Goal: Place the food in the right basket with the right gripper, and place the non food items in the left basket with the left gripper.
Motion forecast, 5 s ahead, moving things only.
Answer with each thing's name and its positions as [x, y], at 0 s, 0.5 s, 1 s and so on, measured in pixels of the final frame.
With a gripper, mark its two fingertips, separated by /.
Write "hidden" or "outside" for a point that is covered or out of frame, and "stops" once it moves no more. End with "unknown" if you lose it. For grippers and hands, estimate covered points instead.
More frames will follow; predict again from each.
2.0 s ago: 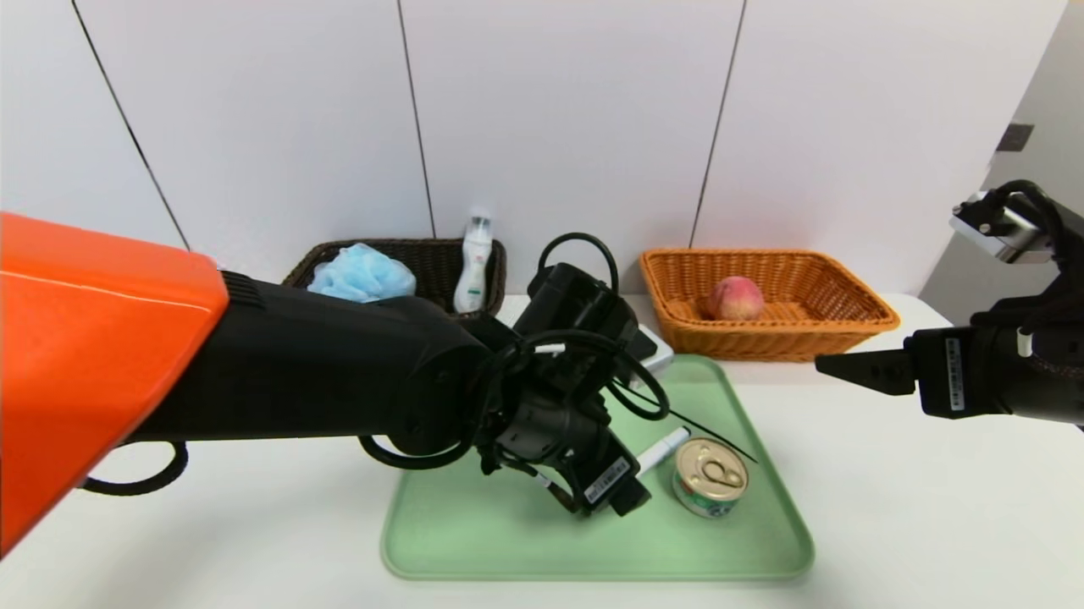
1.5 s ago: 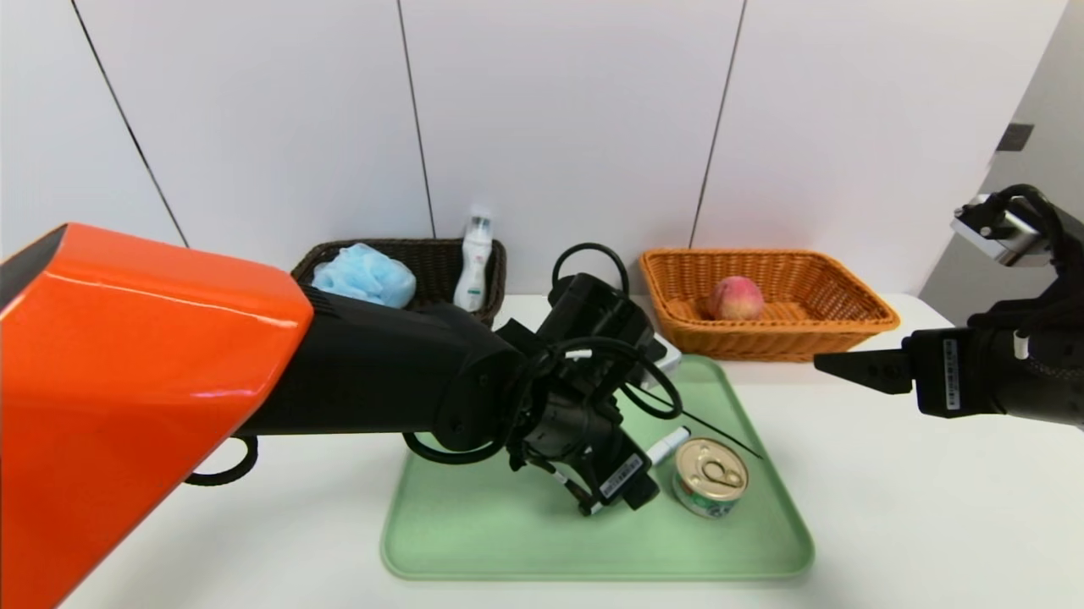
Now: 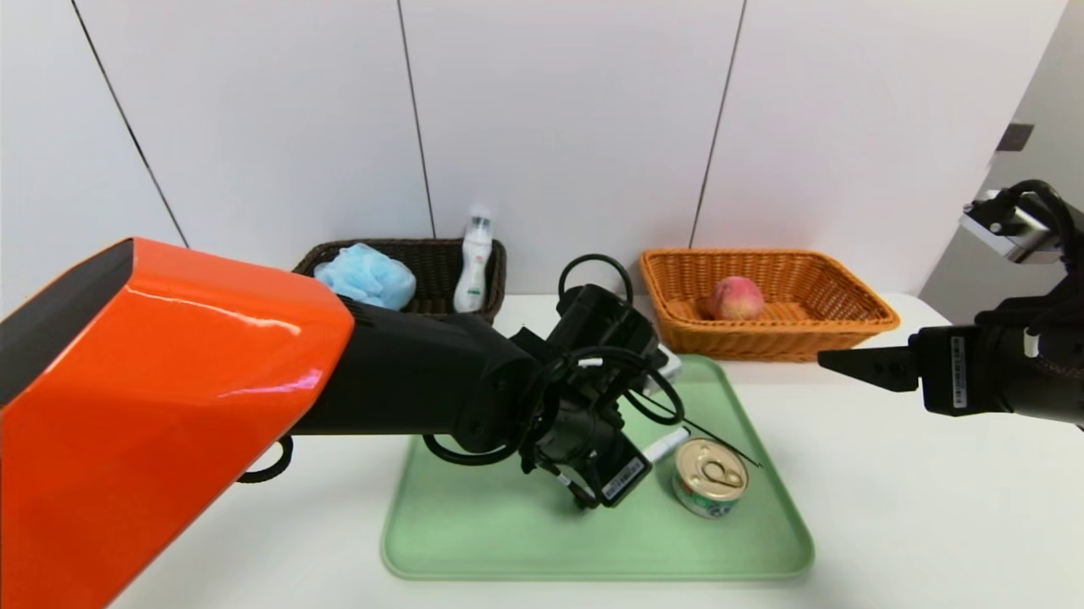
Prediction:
white marker pen: [635, 470] [622, 458] [582, 388] [475, 241] [443, 239] [429, 273] [415, 307] hidden hidden hidden hidden
robot's left gripper: [603, 432]/[637, 472] [614, 452]/[619, 458] [591, 381]/[596, 386] [476, 231]/[482, 234] [401, 233]/[406, 236] [410, 277]/[414, 281] [417, 292]/[425, 303] [400, 241]/[435, 269] [333, 240]/[397, 259] [234, 357]/[317, 384] [174, 408]/[266, 446]
robot's right gripper: [829, 361]/[920, 351] [831, 360]/[923, 350] [834, 358]/[925, 348] [837, 355]/[929, 346] [840, 358]/[932, 348] [841, 358]/[933, 348] [841, 358]/[934, 348] [842, 355]/[934, 345] [841, 344]/[927, 331] [785, 390]/[865, 360] [713, 452]/[787, 407]

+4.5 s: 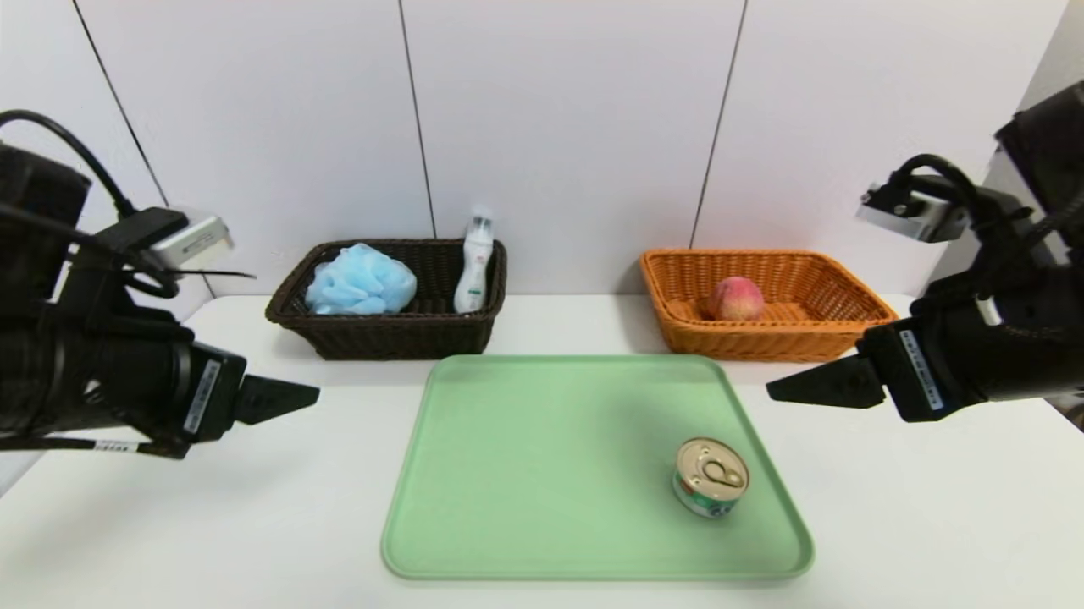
small tin can with gold lid: [710, 477] [710, 477] [710, 477] [710, 477] [710, 477] [710, 477] [708, 480] [595, 377] [588, 370] stops
robot's left gripper: [228, 364]/[312, 392] [173, 407]/[264, 445] stops
robot's right gripper: [779, 393]/[858, 362] [711, 457]/[785, 411] [691, 482]/[763, 431] [675, 497]/[744, 447] [674, 506]/[742, 458] [677, 510]/[741, 464] [688, 504]/[730, 473] [705, 446]/[710, 443] [715, 423]/[717, 422] [715, 423]/[717, 422] [697, 436]/[730, 416]

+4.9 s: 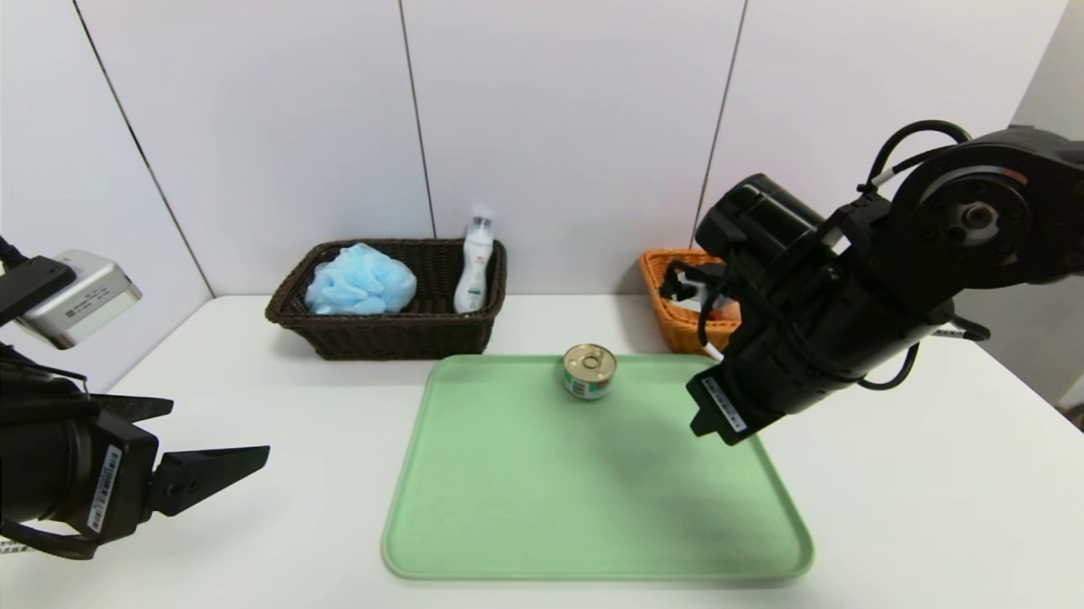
small tin can with gold lid: [588, 370] [588, 370] [588, 370] [588, 370] [588, 370] [588, 370] [588, 370] [588, 370] [588, 370] [591, 366] [606, 341]
robot's left gripper: [172, 409]/[264, 449] [172, 410]/[264, 450] [174, 411]/[266, 451] [192, 417]/[280, 459] [199, 420]/[287, 463] stops
robot's right gripper: [703, 431]/[725, 418] [667, 434]/[720, 404] [604, 413]/[669, 384] [569, 392]/[637, 367] [571, 396]/[640, 372] [567, 395]/[636, 373] [565, 396]/[632, 374] [561, 393]/[628, 371] [563, 391]/[628, 370] [579, 388]/[616, 376] [584, 378]/[623, 366]

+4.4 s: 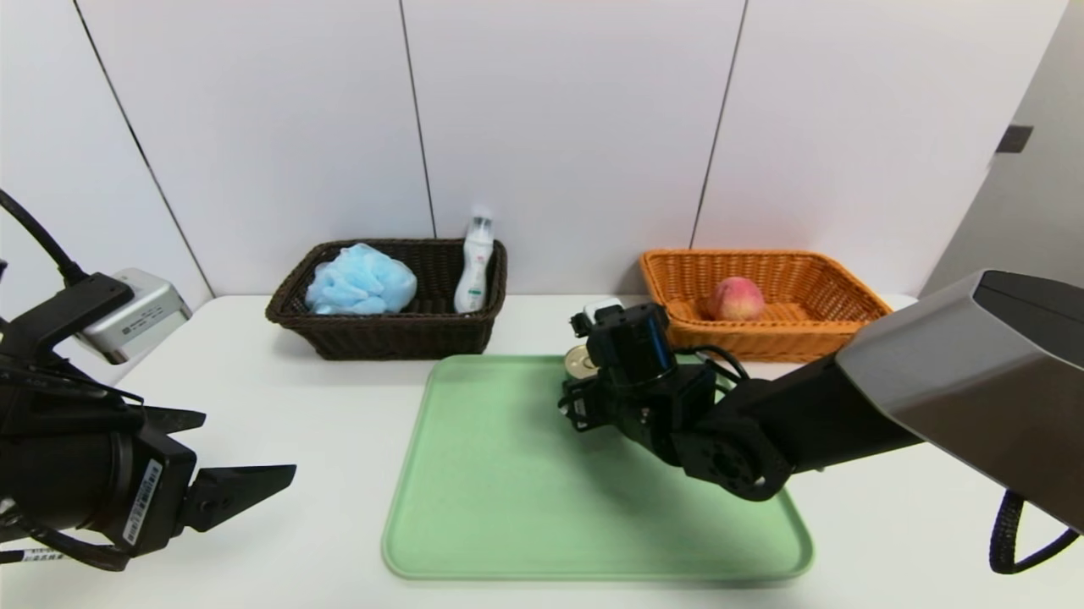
small tin can with gold lid: [588, 370] [603, 346] [617, 321] [671, 290] [751, 254] [818, 231] [824, 255] [818, 272] [810, 293] [807, 308] [807, 310]
robot's left gripper: [204, 422]/[290, 468] [202, 421]/[289, 467] [199, 420]/[287, 466] [199, 416]/[286, 463] [198, 415]/[286, 462] [198, 417]/[286, 463] [198, 419]/[285, 465] [197, 421]/[285, 466] [197, 420]/[285, 466] [195, 418]/[283, 464] [182, 414]/[272, 460]
robot's right gripper: [578, 388]/[616, 375] [582, 382]/[621, 370] [597, 349]/[638, 338] [646, 277]/[691, 270] [753, 228]/[798, 228] [800, 243]/[843, 245] [807, 268]/[848, 270] [803, 290]/[843, 290] [797, 293]/[847, 294] [792, 293]/[855, 293] [802, 263]/[877, 264]

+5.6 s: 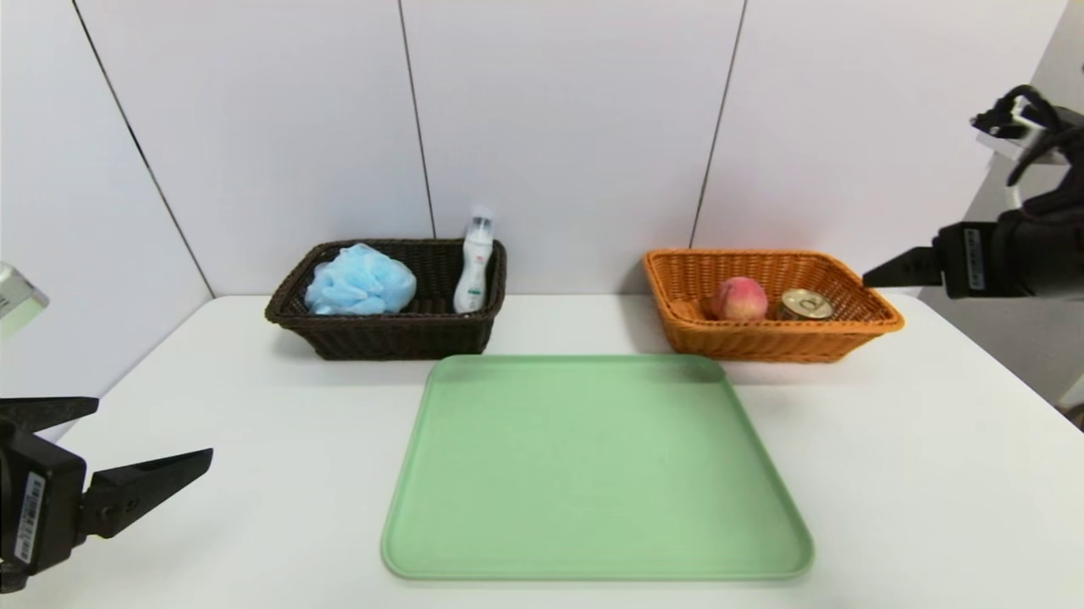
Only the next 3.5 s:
robot's left gripper: [98, 408]/[208, 451] outside/[125, 539] outside outside outside outside outside outside
robot's right gripper: [871, 284]/[972, 282] [1003, 391]/outside outside outside outside outside outside outside

